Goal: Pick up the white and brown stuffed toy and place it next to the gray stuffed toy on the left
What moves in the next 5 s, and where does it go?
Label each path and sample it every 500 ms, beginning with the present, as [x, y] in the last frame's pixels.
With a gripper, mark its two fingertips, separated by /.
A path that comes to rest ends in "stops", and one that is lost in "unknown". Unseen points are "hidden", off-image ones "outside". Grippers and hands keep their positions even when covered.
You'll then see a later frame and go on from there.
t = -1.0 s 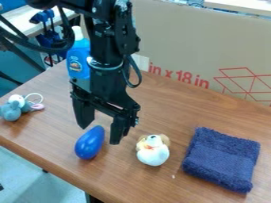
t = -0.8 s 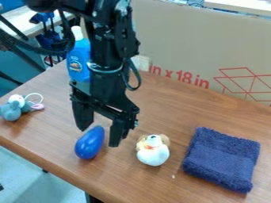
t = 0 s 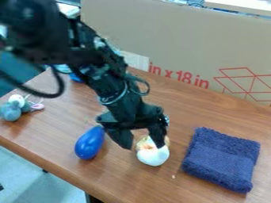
white and brown stuffed toy: [153, 150] [156, 150] [160, 150] [155, 154] [141, 135] [97, 113] [78, 110] [71, 112] [63, 113] [63, 116] [57, 117]
black robot gripper: [128, 149]/[160, 147] [138, 148]/[169, 146] [141, 154]/[169, 153] [140, 155]/[162, 155] [128, 133]/[149, 136] [84, 110]/[107, 115] [65, 108]/[88, 112] [58, 110]/[79, 112] [50, 113]/[70, 113] [47, 115]/[72, 113] [39, 100]/[66, 99]

